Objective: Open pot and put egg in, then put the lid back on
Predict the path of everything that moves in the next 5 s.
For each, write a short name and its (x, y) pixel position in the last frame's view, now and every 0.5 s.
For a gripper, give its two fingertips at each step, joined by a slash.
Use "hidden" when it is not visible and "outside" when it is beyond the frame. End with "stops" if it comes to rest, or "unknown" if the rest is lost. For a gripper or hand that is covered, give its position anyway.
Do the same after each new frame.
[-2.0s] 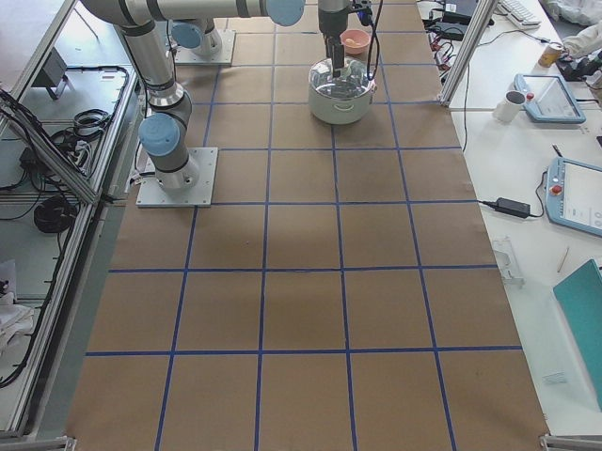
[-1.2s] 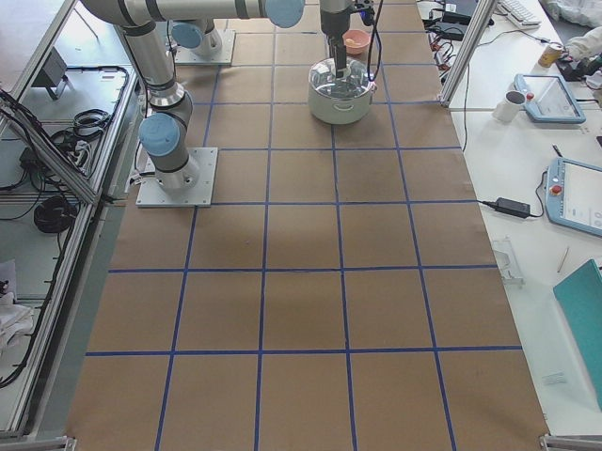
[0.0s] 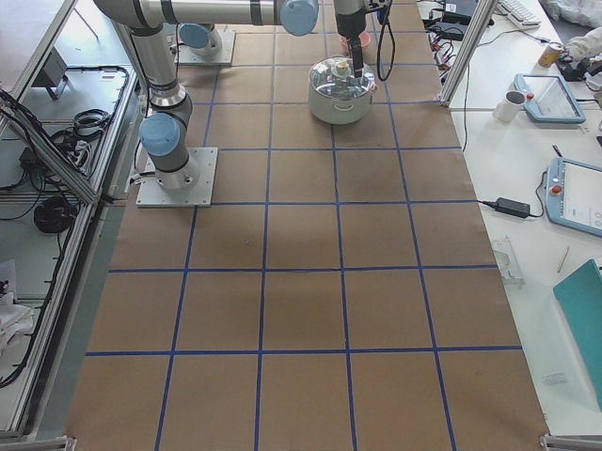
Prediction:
right gripper: (358, 77)/(357, 68) (356, 76)/(355, 67) (355, 76)/(353, 67) (351, 76)/(349, 67) (348, 76)/(347, 68) (347, 77)/(346, 68) (346, 77)/(345, 69) (345, 76)/(344, 69) (348, 75)/(347, 69) (352, 74)/(352, 69) (356, 78)/(355, 73)

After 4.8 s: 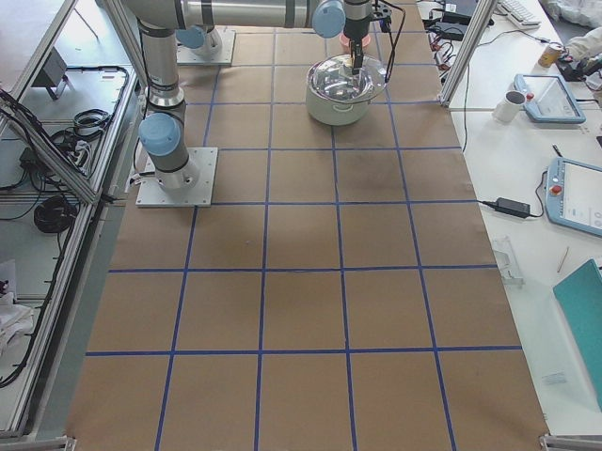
glass pot lid: (349, 78) (352, 92) (355, 107) (357, 121) (357, 119) (357, 116) (355, 110) (352, 93) (348, 76) (345, 70) (344, 73)
right gripper: (356, 73)/(355, 69) (358, 88)/(357, 83) (361, 103)/(360, 97) (364, 117)/(362, 111) (364, 115)/(362, 108) (363, 112)/(361, 105) (361, 105)/(360, 99) (356, 89)/(354, 84) (350, 73)/(349, 69) (347, 68)/(346, 64) (345, 72)/(344, 68)
left gripper: outside outside outside (345, 86)/(344, 81) (342, 79)/(341, 74) (339, 72)/(338, 67) (337, 68)/(336, 62) outside outside outside outside

